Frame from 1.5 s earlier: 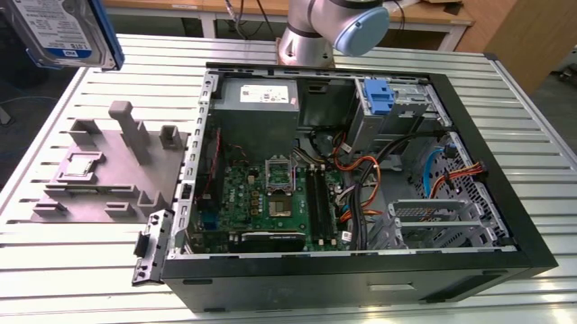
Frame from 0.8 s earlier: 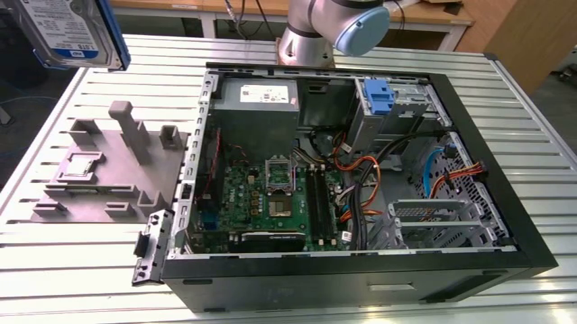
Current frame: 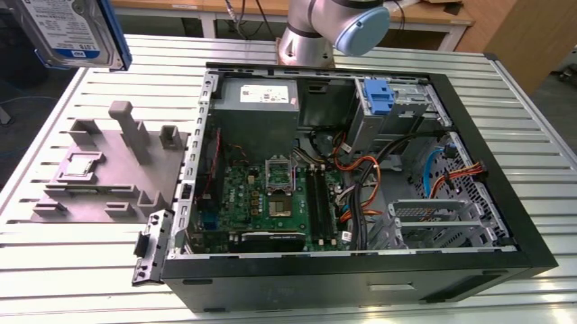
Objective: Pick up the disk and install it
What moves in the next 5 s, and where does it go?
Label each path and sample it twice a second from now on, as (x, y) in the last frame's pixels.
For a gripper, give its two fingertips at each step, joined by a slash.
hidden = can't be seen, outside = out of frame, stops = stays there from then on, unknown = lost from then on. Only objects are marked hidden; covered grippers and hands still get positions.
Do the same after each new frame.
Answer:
hard disk in blue caddy: (62, 15) (64, 15) (65, 15) (67, 15) (68, 15) (69, 15) (71, 15) (72, 15) stops

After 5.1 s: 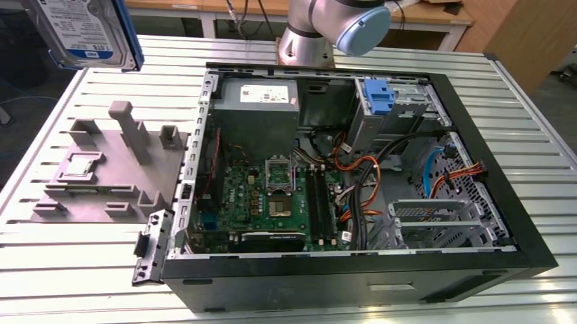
hard disk in blue caddy: (77, 15) (80, 16) (83, 16) (86, 16) (90, 16) (100, 16) (114, 16) (118, 16) (119, 16) (126, 16) (133, 17)

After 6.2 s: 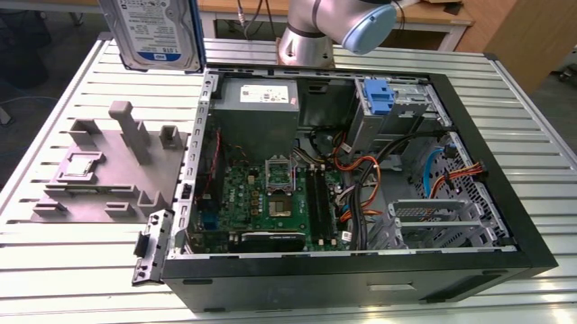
hard disk in blue caddy: (149, 17) (152, 17) (154, 17) (157, 17) (160, 17) (166, 17) (172, 18) (178, 18) (183, 18) stops

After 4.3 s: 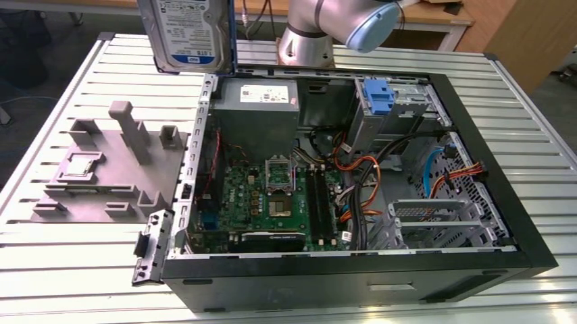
hard disk in blue caddy: (186, 18) (186, 18) (185, 19) (184, 22) (190, 27) (207, 29) (226, 30) (245, 32) (263, 33) (277, 34) (280, 35)
gripper: outside outside outside outside outside/(151, 5) outside/(172, 8) outside/(194, 10) outside/(215, 11) (237, 1)/(235, 13) (251, 3)/(250, 14) (252, 3)/(251, 14)

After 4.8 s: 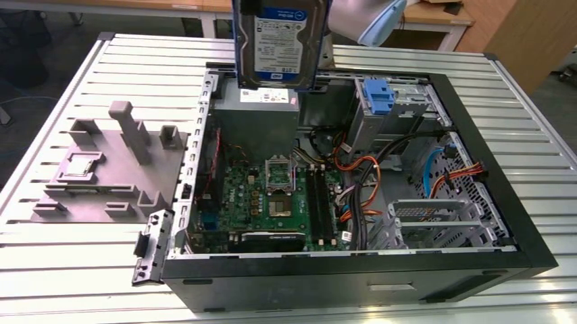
hard disk in blue caddy: (279, 34) (280, 36) (281, 41) (286, 44) (297, 46) (304, 49) (309, 53) (319, 56) (323, 57) stops
gripper: (251, 3)/(250, 14) (252, 4)/(251, 16) (252, 10)/(250, 22) (257, 13)/(256, 25) (270, 14)/(270, 26) (275, 17)/(275, 30) (278, 22)/(279, 36) (292, 25)/(293, 39) stops

